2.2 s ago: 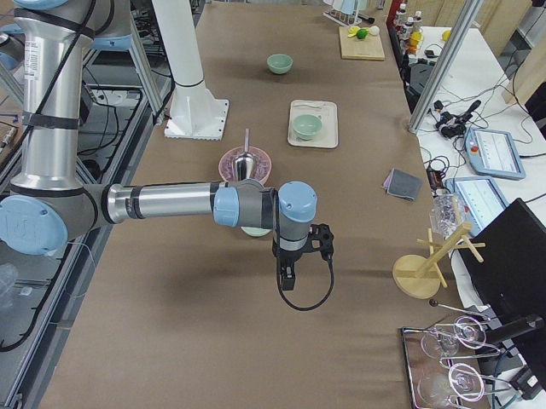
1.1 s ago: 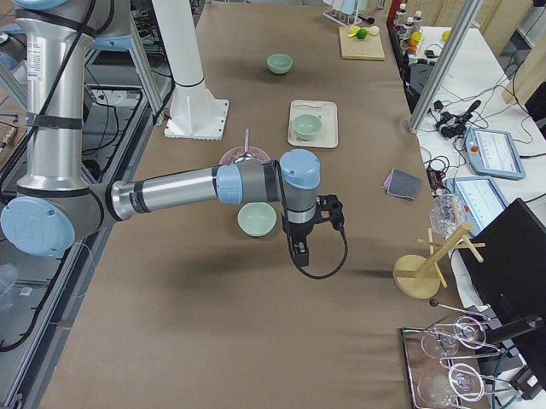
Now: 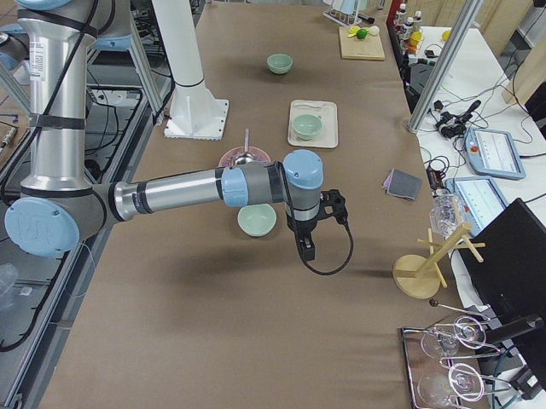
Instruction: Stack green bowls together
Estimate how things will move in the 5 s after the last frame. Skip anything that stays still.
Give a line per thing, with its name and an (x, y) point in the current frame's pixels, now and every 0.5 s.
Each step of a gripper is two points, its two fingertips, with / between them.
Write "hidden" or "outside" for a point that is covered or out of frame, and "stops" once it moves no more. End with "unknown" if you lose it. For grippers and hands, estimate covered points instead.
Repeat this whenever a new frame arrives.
green bowl: (280, 64) (280, 64) (280, 64) (280, 64) (280, 64) (280, 63) (280, 63) (288, 72) (297, 81) (307, 95) (314, 106)
robot's left gripper: outside outside (292, 23)/(291, 28) (283, 43)/(281, 49) (280, 53)/(278, 58) (279, 56)/(279, 57) (279, 55)/(279, 56) (285, 60)/(285, 60) (292, 72)/(292, 72) (302, 87)/(303, 87) (304, 98)/(305, 98)
robot's right gripper: (297, 230)/(305, 257) (293, 228)/(301, 253) (293, 224)/(297, 249) stops

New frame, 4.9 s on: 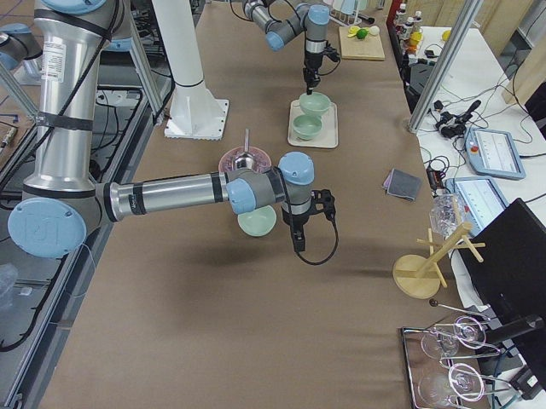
green bowl: (315, 105) (312, 111) (310, 117) (308, 121) stops
robot's left gripper: (306, 95)/(306, 95) (299, 105)/(300, 105) (300, 109)/(300, 109) (299, 111)/(300, 112) (300, 113)/(300, 113) (300, 114)/(301, 114) (300, 114)/(300, 114) (299, 115)/(300, 115) (298, 111)/(302, 115) (294, 89)/(299, 96) (297, 53)/(297, 60)

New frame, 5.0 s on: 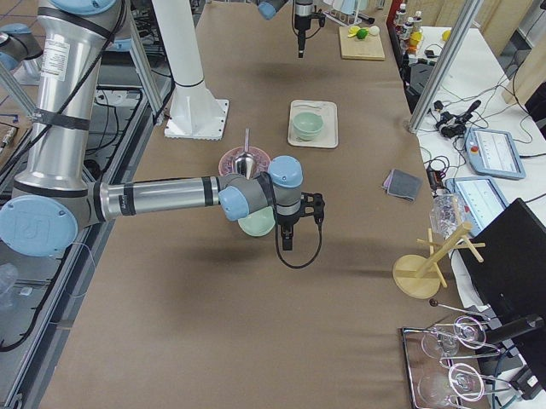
green bowl: (257, 219) (257, 219) (257, 219) (257, 219) (256, 220) (258, 219) (283, 203) (313, 165) (332, 136) (331, 128) (324, 114)
robot's left gripper: (297, 52)/(298, 60) (307, 23)/(303, 30) (307, 13)/(301, 20) (306, 13)/(301, 20) (306, 13)/(301, 20) (306, 13)/(301, 20) (306, 13)/(301, 20) (306, 13)/(300, 20) (305, 12)/(300, 20) (306, 11)/(300, 18) outside/(301, 3)
robot's right gripper: (287, 223)/(288, 247) (272, 224)/(270, 249) (267, 224)/(266, 245) (259, 227)/(259, 245) (256, 234)/(256, 241) (256, 236)/(256, 237) (278, 221)/(278, 222) (321, 176)/(320, 177) (329, 147)/(329, 148) (327, 140)/(327, 141) (320, 125)/(320, 126)

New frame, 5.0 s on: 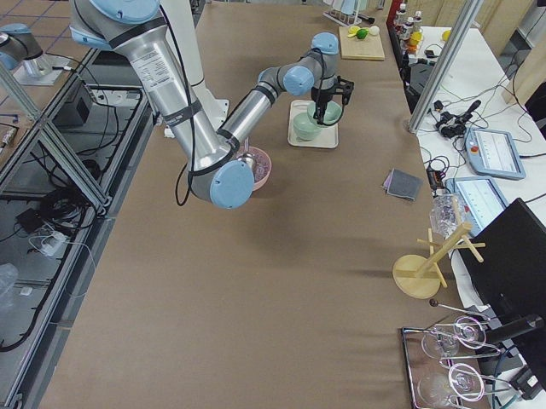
green bowl: (324, 113) (314, 112) (306, 112) (307, 116) stops
robot's left gripper: outside/(301, 3) outside stops
robot's right gripper: (320, 124)/(320, 125) (307, 117)/(307, 118) (300, 120)/(300, 120) (302, 125)/(302, 125) (303, 127)/(303, 128) (303, 128)/(303, 129) (303, 129)/(303, 130) (302, 129)/(302, 130) (302, 130)/(302, 130) (303, 130)/(302, 131) (305, 124)/(302, 132)

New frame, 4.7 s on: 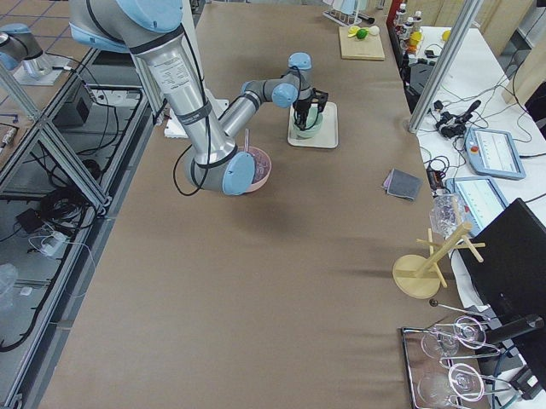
robot's right gripper: (303, 129)/(302, 131) (309, 121)/(305, 134) (322, 138)/(321, 155) (323, 176)/(328, 195) (299, 235)/(304, 260) (279, 257)/(278, 285) (284, 253)/(285, 281) stops

